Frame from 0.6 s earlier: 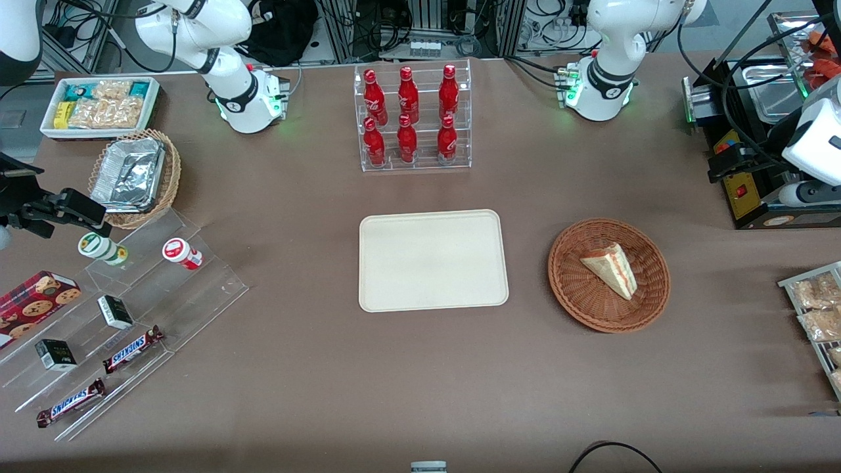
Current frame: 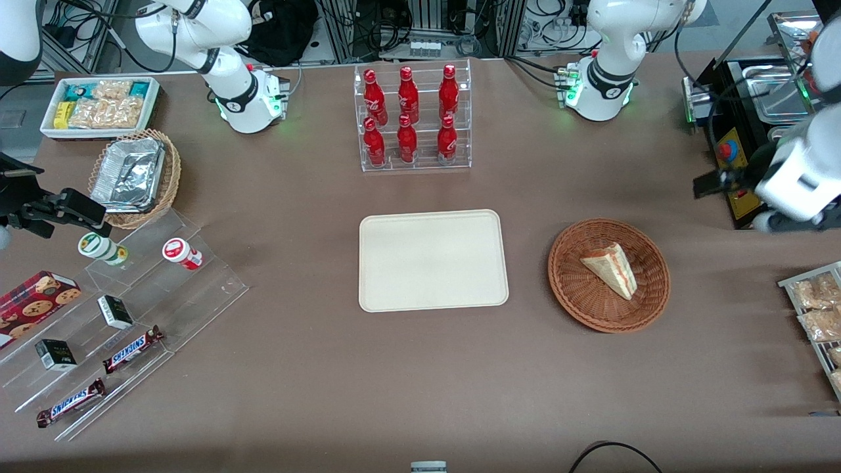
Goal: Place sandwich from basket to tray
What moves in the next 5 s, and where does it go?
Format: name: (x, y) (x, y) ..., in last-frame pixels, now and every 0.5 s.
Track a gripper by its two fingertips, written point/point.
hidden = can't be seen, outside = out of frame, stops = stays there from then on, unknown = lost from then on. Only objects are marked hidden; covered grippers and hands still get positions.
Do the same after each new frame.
triangular sandwich: (611, 269) (611, 269) (611, 269) (611, 269) (611, 270) (613, 272) (621, 264) (534, 257) (476, 255) (445, 259) (440, 254)
gripper: (698, 192)/(750, 186) (649, 252)/(690, 240) (618, 272)/(645, 246) (610, 265)/(632, 239) (603, 271)/(624, 246) (607, 268)/(616, 257) (621, 256)/(628, 248) (537, 241)/(542, 238) (470, 235)/(477, 233) (442, 242)/(448, 242) (433, 239)/(448, 238)

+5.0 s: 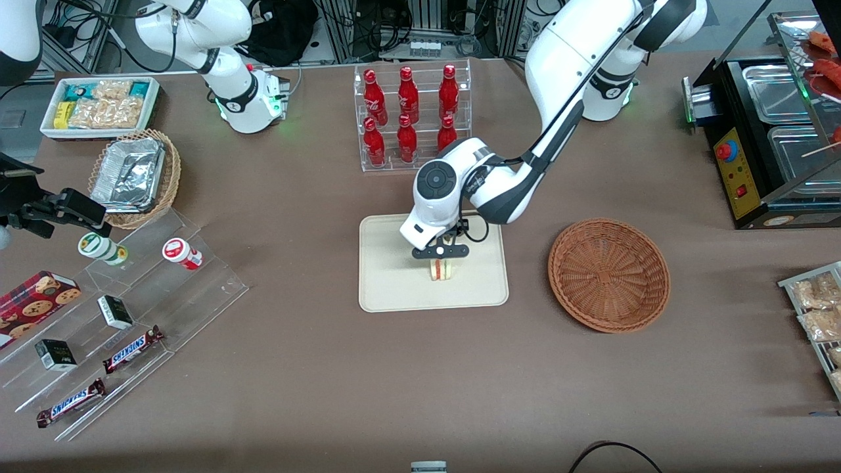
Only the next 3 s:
gripper: (432, 239)/(448, 238) (444, 236)/(481, 229) (537, 218)/(581, 202) (637, 190)/(688, 179) (688, 173)/(742, 168) (687, 175)/(742, 171) (707, 176)/(763, 174)

